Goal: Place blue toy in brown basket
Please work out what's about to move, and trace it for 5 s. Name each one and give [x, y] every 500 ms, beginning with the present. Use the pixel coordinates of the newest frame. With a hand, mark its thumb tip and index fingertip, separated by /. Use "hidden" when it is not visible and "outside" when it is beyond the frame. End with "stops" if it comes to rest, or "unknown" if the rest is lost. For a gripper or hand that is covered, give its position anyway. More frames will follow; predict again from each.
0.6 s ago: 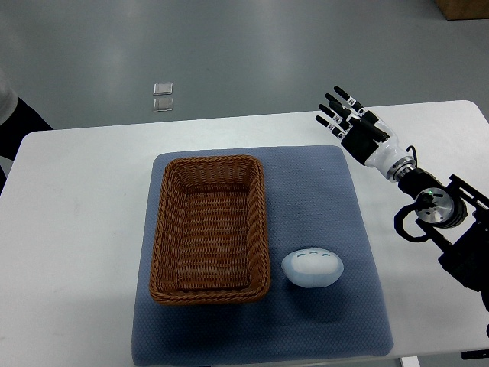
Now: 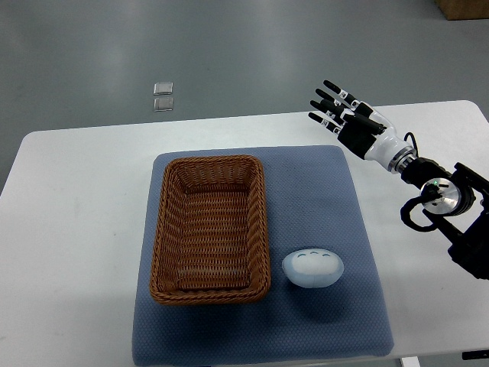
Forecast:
light blue plush toy: [313, 268] [313, 268] [313, 268] [313, 268] [313, 268] [312, 268] [312, 268] [310, 271] [281, 209] [239, 165] [184, 210]
black and white robot hand: [352, 104]/[325, 83] [351, 154]/[316, 125] [350, 203]/[308, 168] [347, 247]/[301, 206] [342, 269]/[299, 228] [337, 286]/[297, 246] [328, 289]/[290, 247] [316, 283]/[292, 256] [286, 217]/[264, 193] [244, 170]/[223, 148] [187, 216]/[169, 194]

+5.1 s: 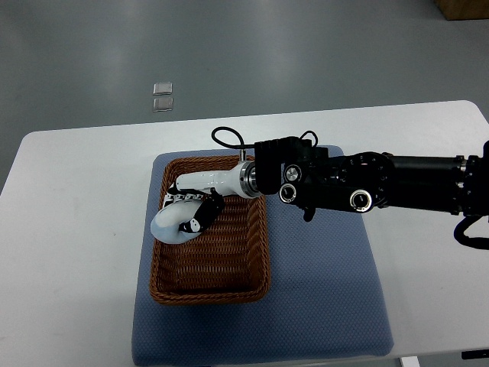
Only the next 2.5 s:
light blue plush toy: [179, 222] [190, 229] [197, 239] [197, 248] stops
black and white robot hand: [181, 228]/[164, 206] [202, 235]/[175, 205] [220, 217]/[188, 180] [243, 146]/[221, 104] [299, 93]/[285, 56] [352, 98]/[328, 72]

